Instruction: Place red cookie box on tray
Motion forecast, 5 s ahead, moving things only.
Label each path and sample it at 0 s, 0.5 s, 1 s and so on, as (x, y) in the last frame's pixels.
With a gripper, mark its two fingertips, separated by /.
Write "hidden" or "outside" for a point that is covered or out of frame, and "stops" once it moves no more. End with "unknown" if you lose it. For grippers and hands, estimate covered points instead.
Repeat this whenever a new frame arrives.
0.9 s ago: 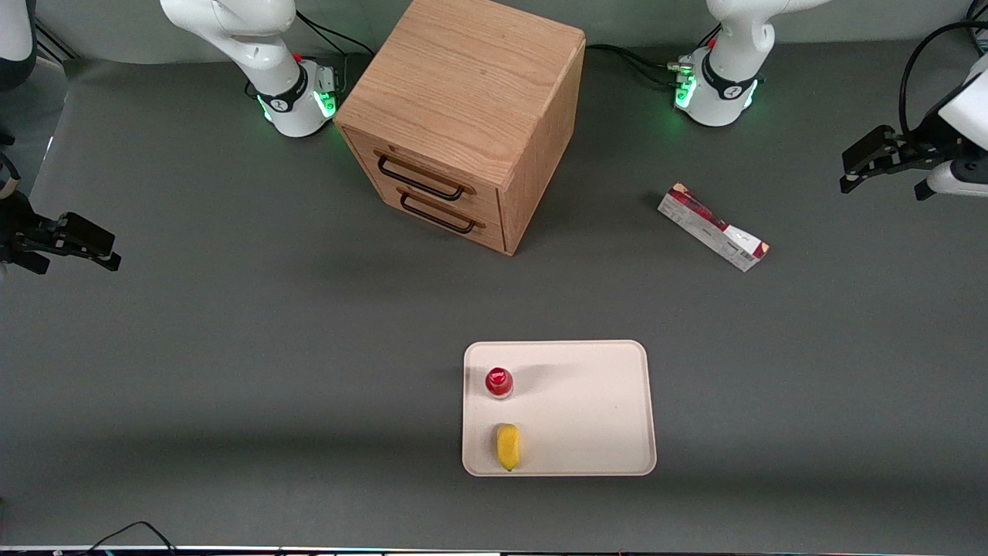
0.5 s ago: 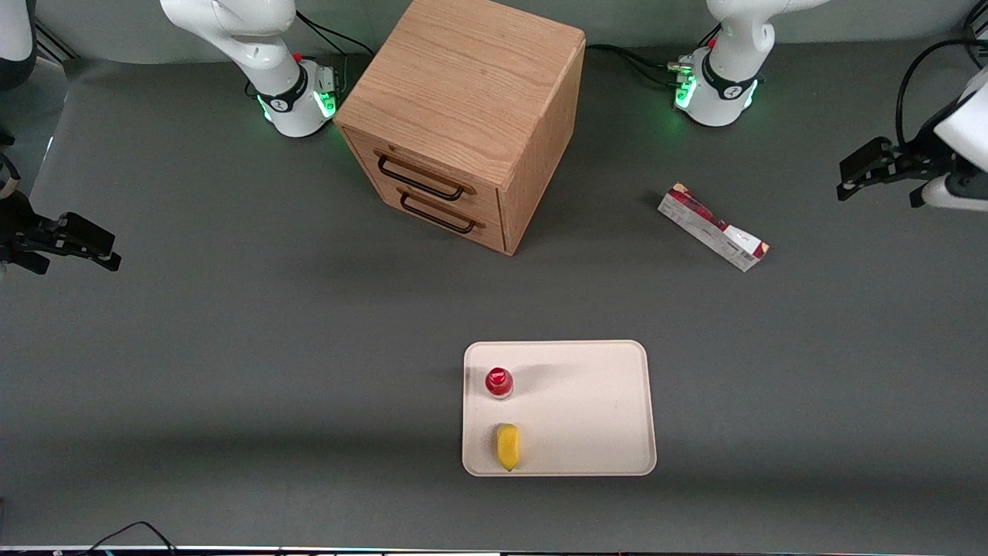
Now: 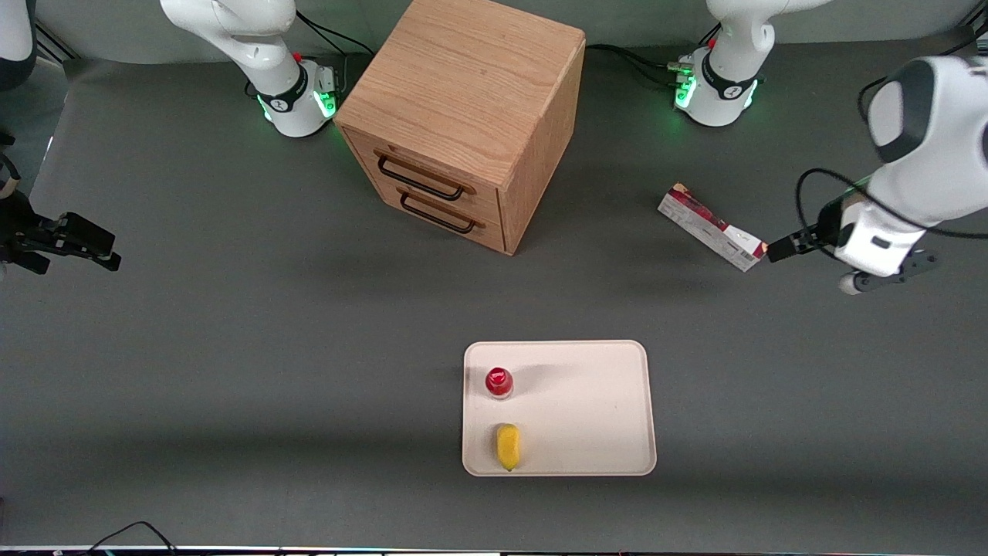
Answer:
red cookie box: (713, 227) (713, 227) (713, 227) (714, 229) (715, 237) (722, 254) (730, 304) (691, 368) (647, 397) (635, 401) (634, 403)
gripper: (771, 256)/(817, 240) (720, 253)/(753, 228) (707, 246)/(735, 221) (703, 246)/(722, 227) (710, 239)/(714, 235) (715, 267)/(719, 265) (729, 314)/(735, 312) (680, 381)/(687, 381) (633, 410)/(639, 411) (623, 406)/(628, 407) (631, 411)/(637, 411)

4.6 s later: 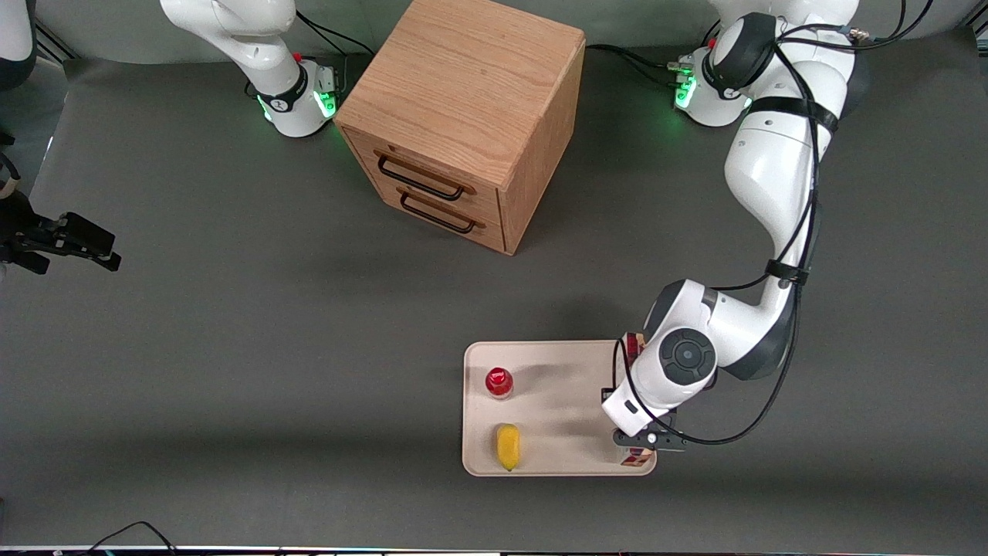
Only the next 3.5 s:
gripper: (625, 408)/(631, 408) (631, 411)/(636, 411) (614, 422)/(643, 422) (617, 430)/(665, 426) (657, 401)/(708, 393) (762, 294)/(824, 291) (821, 220)/(887, 216) unknown

